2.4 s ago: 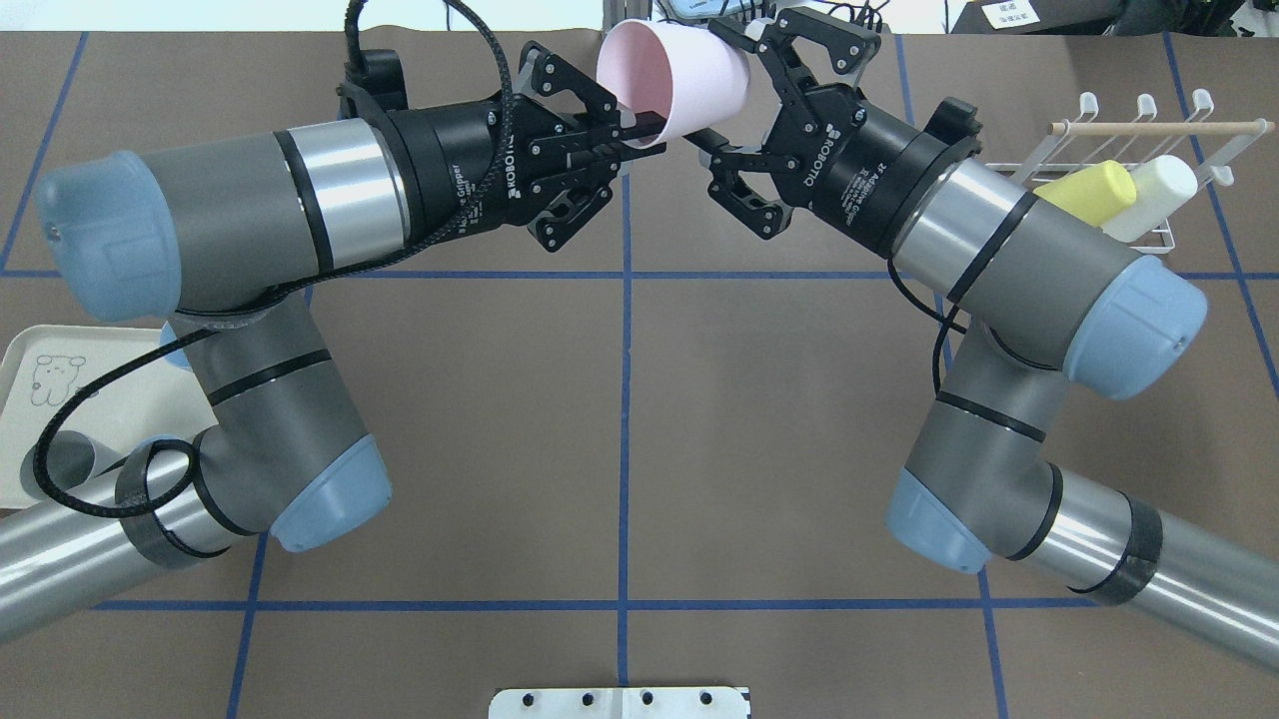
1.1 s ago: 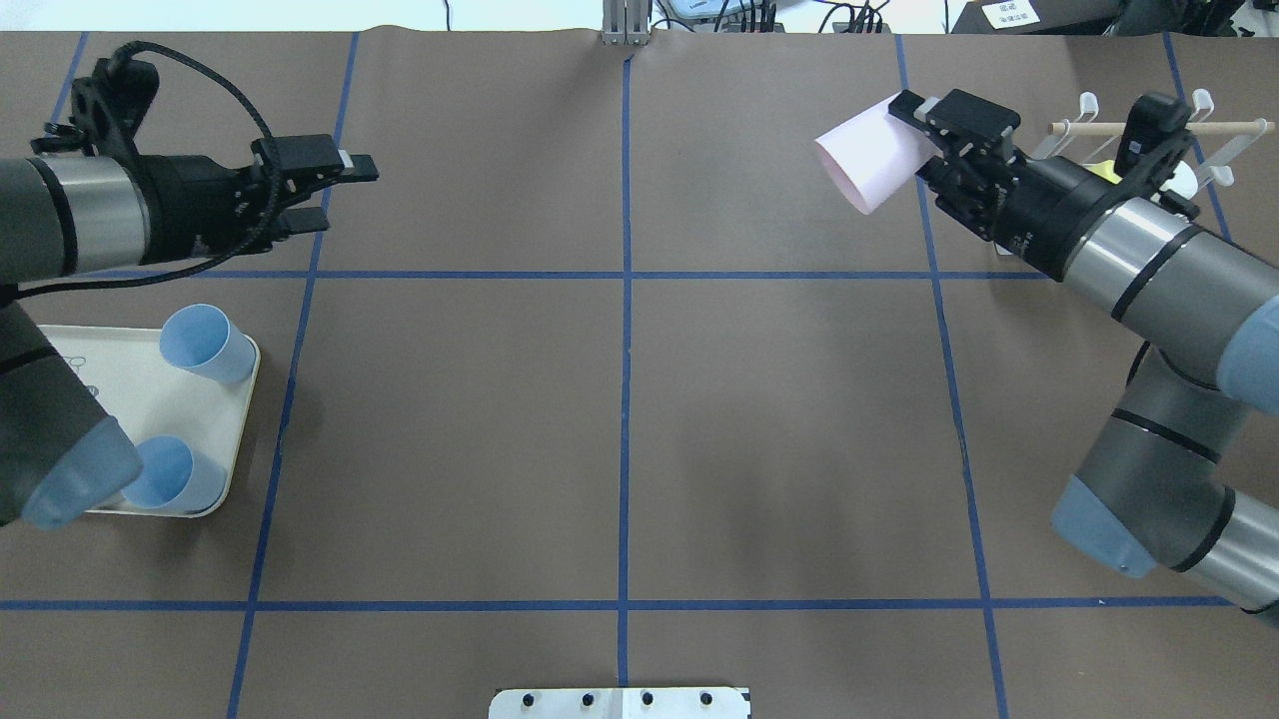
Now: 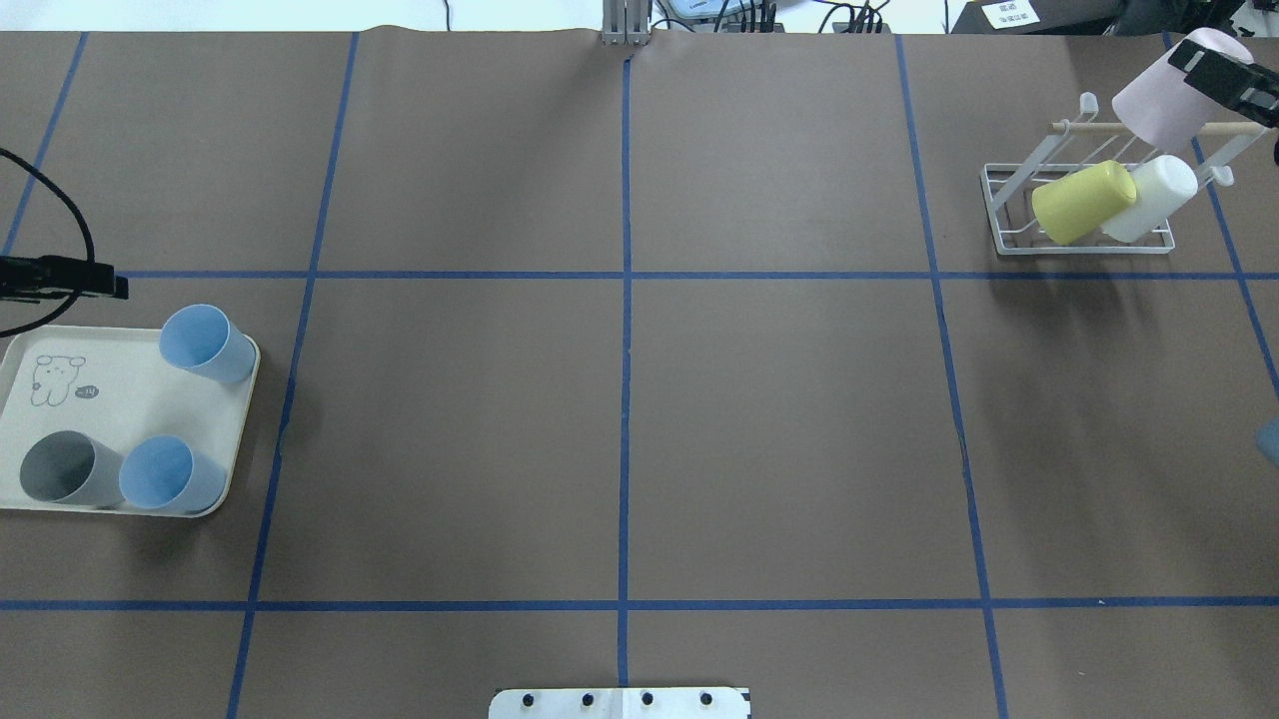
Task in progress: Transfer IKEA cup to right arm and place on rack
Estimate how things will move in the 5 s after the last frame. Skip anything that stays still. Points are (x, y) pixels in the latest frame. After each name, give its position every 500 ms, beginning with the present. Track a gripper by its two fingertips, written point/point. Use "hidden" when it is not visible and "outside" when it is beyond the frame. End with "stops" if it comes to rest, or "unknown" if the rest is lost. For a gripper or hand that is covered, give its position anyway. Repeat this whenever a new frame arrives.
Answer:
pink cup: (1177, 90) (1231, 99) (1269, 110) (1274, 123) (1277, 134) (1277, 140) (1253, 144) (1244, 150) (1228, 167) (1210, 186) (1197, 200)
gray cup: (74, 469) (74, 469) (77, 468) (87, 463) (96, 458) (93, 445) (92, 436) (94, 434) (104, 397) (117, 350) (159, 279)
robot's left gripper: (3, 329)/(88, 328) outside/(64, 427) outside/(72, 461) (52, 470)/(57, 470) (60, 457)/(62, 457) (50, 440)/(52, 440) (50, 436)/(51, 436) (51, 435)/(53, 435) (52, 434)/(54, 434) (62, 398)/(64, 397) (108, 289)/(110, 289)
robot's right gripper: (1205, 47)/(1250, 63) (1255, 45)/outside (1277, 60)/outside outside outside (1273, 100)/outside (1237, 110)/outside (1232, 121)/outside (1229, 130)/outside (1193, 128)/(1260, 133) (1182, 109)/(1252, 114)

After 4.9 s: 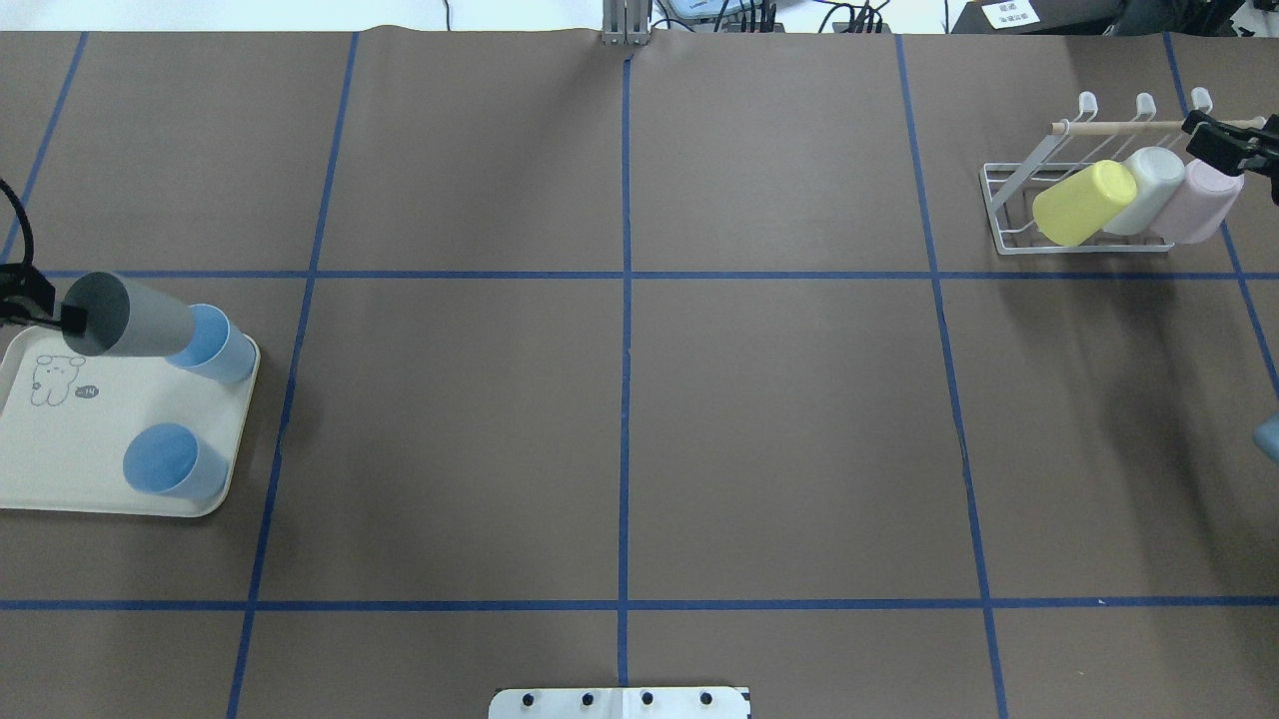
gray cup: (126, 318) (238, 188) (371, 118) (471, 77) (567, 66) (606, 70) (633, 97) (643, 108) (659, 138) (669, 150) (682, 151)
robot's left gripper: (81, 325)/(82, 325) (196, 203)/(198, 202) (331, 145)/(332, 144) (425, 109)/(426, 108) (544, 111)/(545, 109) (581, 125)/(581, 123) (600, 153)/(600, 150) (610, 168)/(610, 165) (624, 196)/(624, 193) (629, 203)/(629, 200) (639, 223)/(640, 213)
robot's right gripper: (1186, 118)/(1257, 122) (1163, 88)/(1217, 106) (1091, 78)/(1108, 125) (950, 59)/(931, 144) (813, 81)/(780, 186) (730, 116)/(692, 227) (715, 111)/(674, 223) (718, 105)/(677, 216) (721, 99)/(679, 209) (721, 97)/(681, 201) (713, 104)/(682, 186)

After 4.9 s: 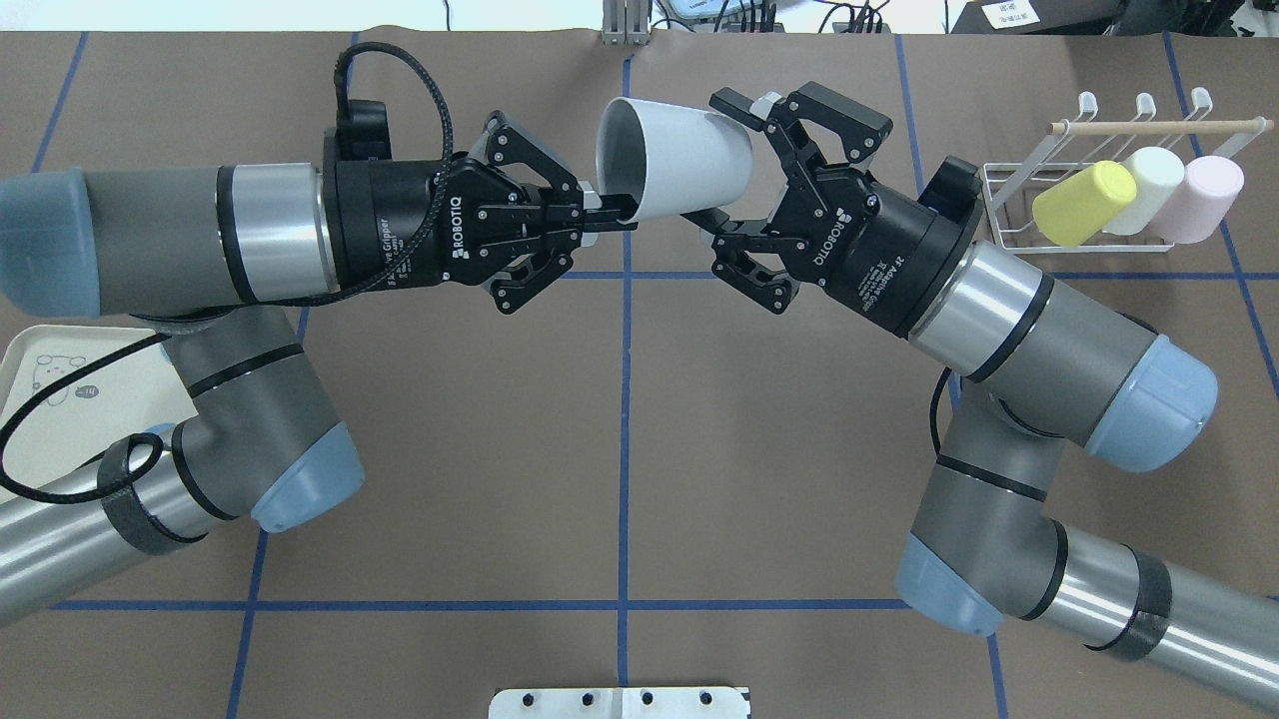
gray cup: (675, 158) (697, 136) (766, 95) (840, 51) (919, 21) (993, 17) (1042, 20) (1091, 23) (1125, 39) (1116, 48) (1102, 63)
light blue cup: hidden hidden hidden hidden (208, 346) (210, 345) (216, 344) (223, 342) (230, 330) (232, 304) (261, 260)
robot's left gripper: (638, 218)/(639, 211) (601, 245)/(612, 175) (394, 236)/(423, 164) (241, 249)/(292, 220) (130, 272)/(197, 265) (111, 310)/(177, 306) (134, 339)/(194, 337) (180, 349)/(188, 348) (198, 333)/(200, 333) (201, 307)/(203, 307) (205, 273)/(208, 273)
robot's right gripper: (715, 102)/(681, 192) (732, 86)/(701, 167) (781, 66)/(777, 128) (848, 8)/(872, 53) outside outside outside outside outside/(1176, 13) (1105, 8)/(1158, 23) (1089, 35)/(1139, 49)

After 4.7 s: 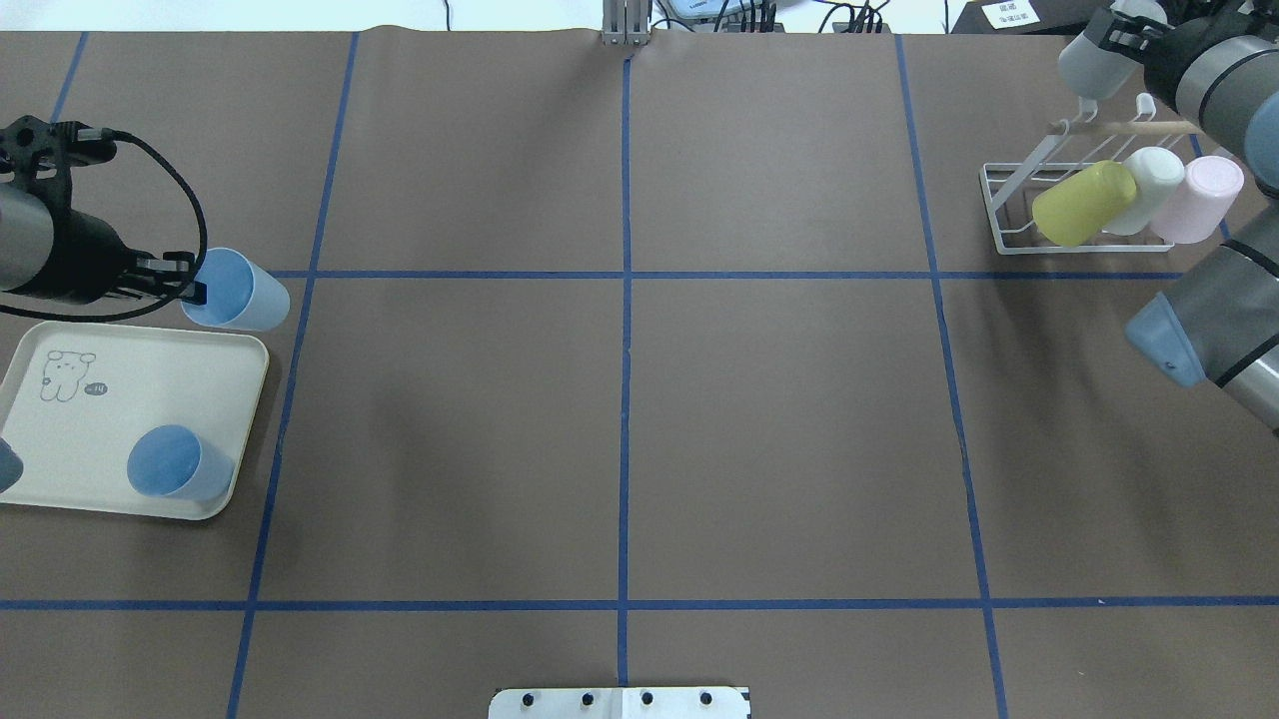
gray cup: (1109, 50) (1096, 72) (1083, 94) (1070, 117) (1067, 118) (1065, 118) hidden (1065, 118) stops
light blue cup: (234, 292) (282, 236) (329, 180) (377, 125) (514, 74) (628, 27) (662, 2) (677, 0) (689, 4) (702, 26) (705, 40)
robot's left gripper: (201, 294)/(204, 293) (215, 258)/(217, 258) (275, 199)/(277, 198) (374, 127)/(377, 125) (509, 91)/(511, 88) (597, 66)/(598, 63) (626, 30)/(626, 26) (634, 23)/(635, 19) (653, 47)/(653, 43) (673, 80)/(673, 76) (675, 99)/(676, 95)
robot's right gripper: (1096, 16)/(1148, 31) (1083, 47)/(1132, 61) (1067, 55)/(1120, 69) (1052, 24)/(1117, 43) outside/(1085, 36) outside/(984, 44) outside/(826, 89) outside/(749, 101) outside/(720, 101) stops

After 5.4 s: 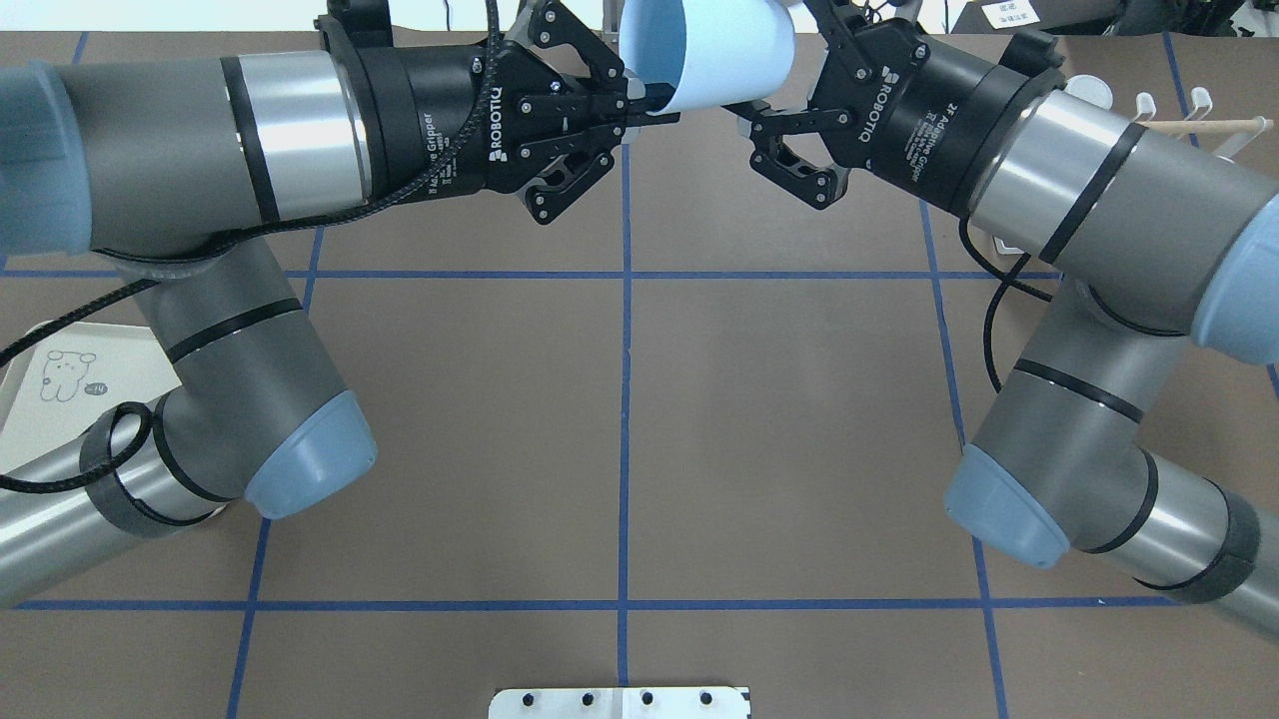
light blue cup: (707, 50) (709, 45) (760, 71) (874, 55) (940, 37) (1042, 15) (1117, 1) (1159, 0) (1192, 9) (1181, 31) (1169, 52)
light blue cup: hidden hidden (180, 463) (180, 463) (180, 463) (180, 463) (180, 463) (183, 463) (201, 465) (201, 431) (200, 395)
robot's left gripper: (675, 104)/(676, 100) (666, 132)/(677, 69) (468, 212)/(488, 106) (230, 260)/(276, 212) (96, 326)/(166, 305) (70, 409)/(148, 392) (80, 463)/(155, 451) (112, 481)/(165, 473) (167, 468)/(169, 467) (156, 428)/(159, 427) (165, 406)/(166, 406)
robot's right gripper: outside/(719, 93) outside/(719, 75) outside/(774, 86) outside/(898, 58) outside/(1025, 2) outside outside outside outside outside (1162, 6)/(1212, 18)

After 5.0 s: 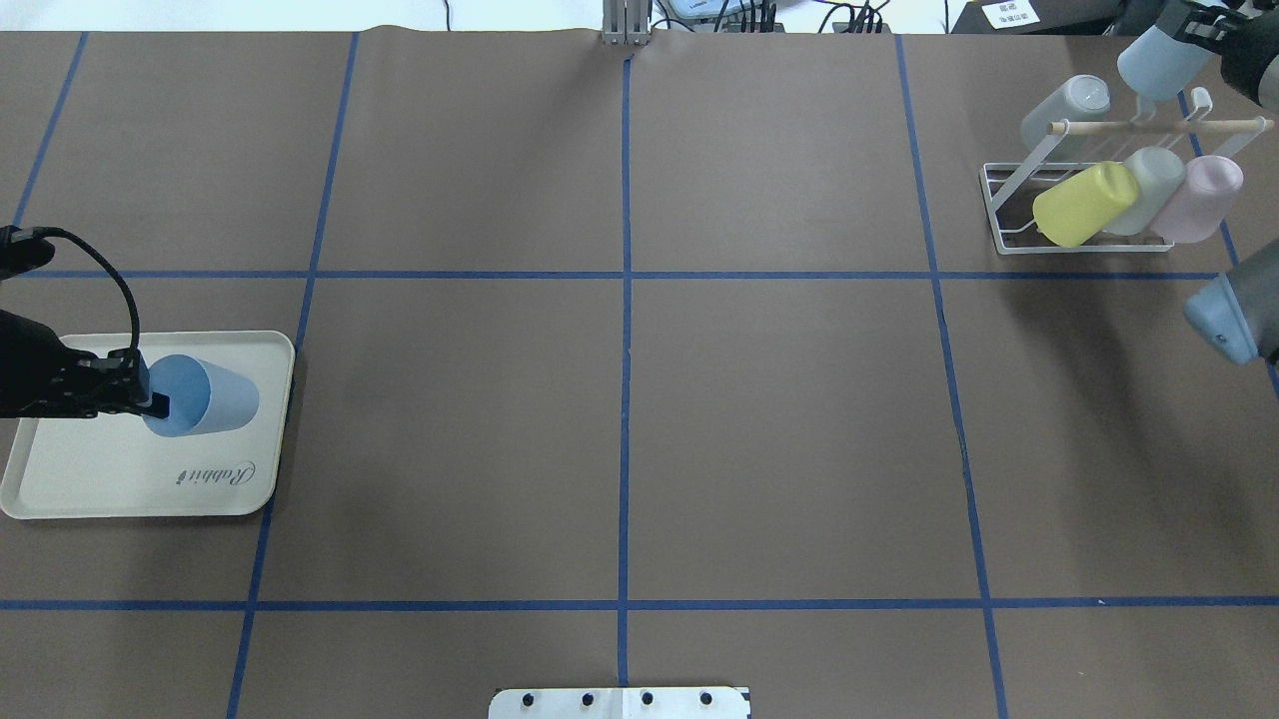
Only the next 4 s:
light blue cup: (1169, 52) (1167, 68) (1155, 88) (1127, 118) stops
light blue cup: (200, 395) (207, 362) (247, 291) (352, 147) (418, 73) (541, 45) (652, 27) (643, 29) (652, 50)
robot's left gripper: (164, 407)/(166, 406) (170, 391)/(172, 390) (196, 302)/(198, 301) (310, 178)/(312, 176) (449, 80)/(450, 78) (597, 78)/(598, 75) (643, 78)/(643, 74) (630, 83)/(630, 79) (642, 109)/(642, 105)
robot's right gripper: (1162, 5)/(1212, 18) (1163, 23)/(1212, 35) (1145, 40)/(1203, 53) (1127, 17)/(1195, 33) outside/(1116, 14) outside/(969, 51) outside/(815, 97) (773, 35)/(752, 148) (757, 21)/(727, 143)

